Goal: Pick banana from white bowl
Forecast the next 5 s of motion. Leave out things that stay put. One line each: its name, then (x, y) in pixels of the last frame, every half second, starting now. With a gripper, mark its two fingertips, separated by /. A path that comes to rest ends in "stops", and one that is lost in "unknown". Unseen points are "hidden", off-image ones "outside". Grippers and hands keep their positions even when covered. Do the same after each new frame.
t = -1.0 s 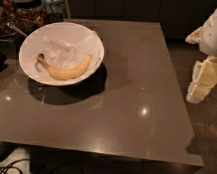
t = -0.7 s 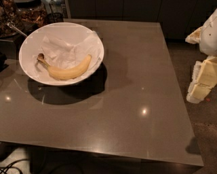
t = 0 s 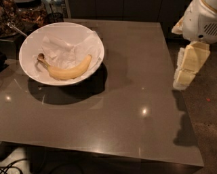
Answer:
robot gripper: (179, 88)/(173, 31) (165, 75)/(158, 21) (160, 71)/(155, 16) (143, 66)/(140, 13) (133, 62)/(129, 10) (121, 62)/(116, 11) (108, 63)/(104, 15) (98, 63)/(93, 19) (88, 63)/(83, 23) (82, 64)/(76, 28) (77, 65)/(71, 33)

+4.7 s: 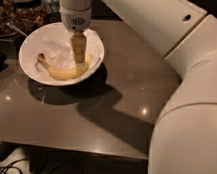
yellow banana: (67, 70) (67, 70) (67, 70) (67, 70) (67, 70) (67, 70) (67, 70) (67, 70) (69, 69) (71, 68) (73, 65)
robot gripper: (80, 65)/(74, 30) (75, 66)/(69, 34) (72, 66)/(66, 37) (73, 70)/(67, 43) (74, 73)/(68, 47) (76, 76)/(70, 51) (77, 79)/(71, 55) (78, 79)/(73, 63) (78, 78)/(75, 66) (80, 77)/(76, 64) (82, 74)/(79, 62)

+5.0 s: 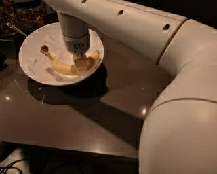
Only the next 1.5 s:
yellow banana: (73, 65) (77, 63) (81, 61) (84, 60)
robot gripper: (82, 74)/(79, 62) (90, 75)/(86, 60) (98, 76)/(93, 58) (103, 76)/(98, 56)

